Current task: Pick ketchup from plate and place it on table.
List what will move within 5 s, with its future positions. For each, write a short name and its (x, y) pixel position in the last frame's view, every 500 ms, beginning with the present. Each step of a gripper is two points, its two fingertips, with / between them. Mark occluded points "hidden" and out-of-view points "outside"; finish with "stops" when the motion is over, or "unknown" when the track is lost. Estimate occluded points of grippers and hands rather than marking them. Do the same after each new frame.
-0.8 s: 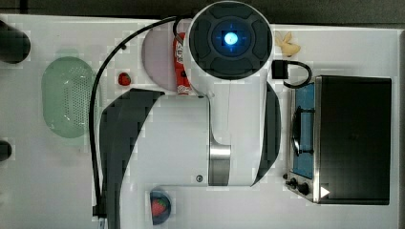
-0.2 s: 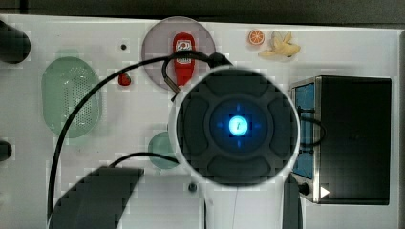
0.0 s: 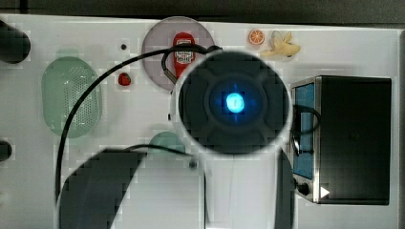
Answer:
red ketchup bottle: (184, 59) (184, 59) hidden hidden hidden hidden hidden hidden hidden hidden (246, 59)
gripper: (224, 136)/(190, 103) (218, 113)/(189, 91) (207, 99)/(176, 88) (202, 79)/(173, 74) (202, 76)/(175, 72) (199, 66)/(173, 63) (194, 70)/(173, 68) (192, 67)/(175, 66) (197, 63)/(178, 61) (205, 54)/(180, 47) (245, 80)/(220, 69)

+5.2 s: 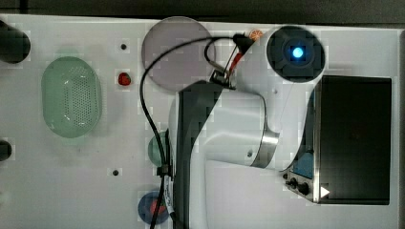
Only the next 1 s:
red ketchup bottle: (247, 74) (221, 110) hidden
gripper: (246, 101)/(223, 89) (230, 130)/(211, 121) (222, 146)/(205, 137)

